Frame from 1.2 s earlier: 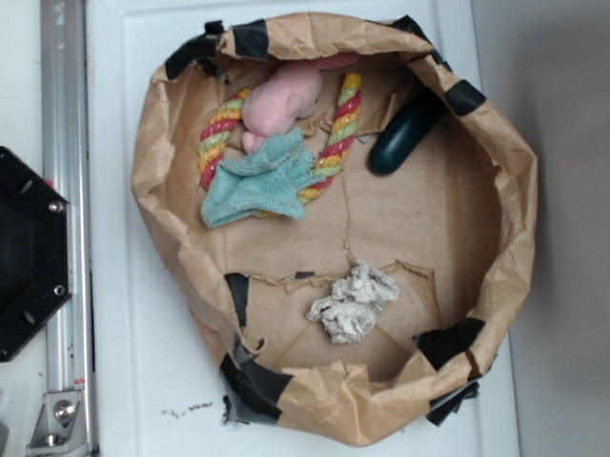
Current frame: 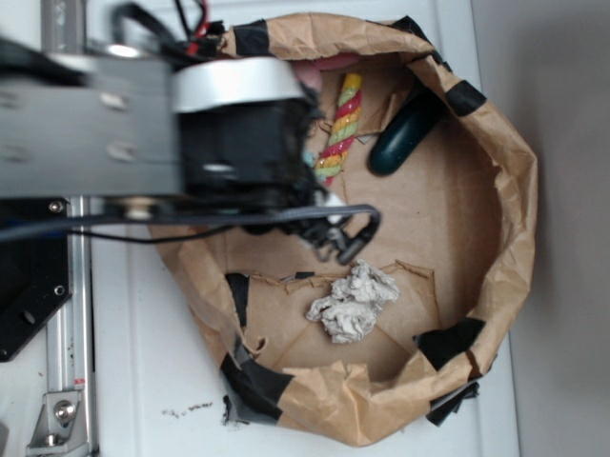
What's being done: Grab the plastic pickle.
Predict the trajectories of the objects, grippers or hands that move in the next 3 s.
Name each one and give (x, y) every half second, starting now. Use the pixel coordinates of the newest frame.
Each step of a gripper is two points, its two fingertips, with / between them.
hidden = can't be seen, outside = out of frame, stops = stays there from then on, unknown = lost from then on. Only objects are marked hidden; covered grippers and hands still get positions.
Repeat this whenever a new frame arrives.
dark green plastic pickle: (408, 132) (407, 131) (406, 130) (405, 130) hidden hidden (370, 238)
multicolored twisted rope: (279, 152) (279, 152) (279, 152) (279, 152) (276, 157) (276, 173) (280, 192)
crumpled white paper: (352, 303) (352, 303) (352, 303) (352, 303) (352, 303) (359, 316) (371, 338)
black robot gripper: (335, 249)/(276, 183) (373, 220)/(316, 152) (410, 191)/(355, 122) (422, 172)/(376, 117) (406, 178)/(368, 137) (380, 195)/(351, 185) (358, 202)/(345, 243)

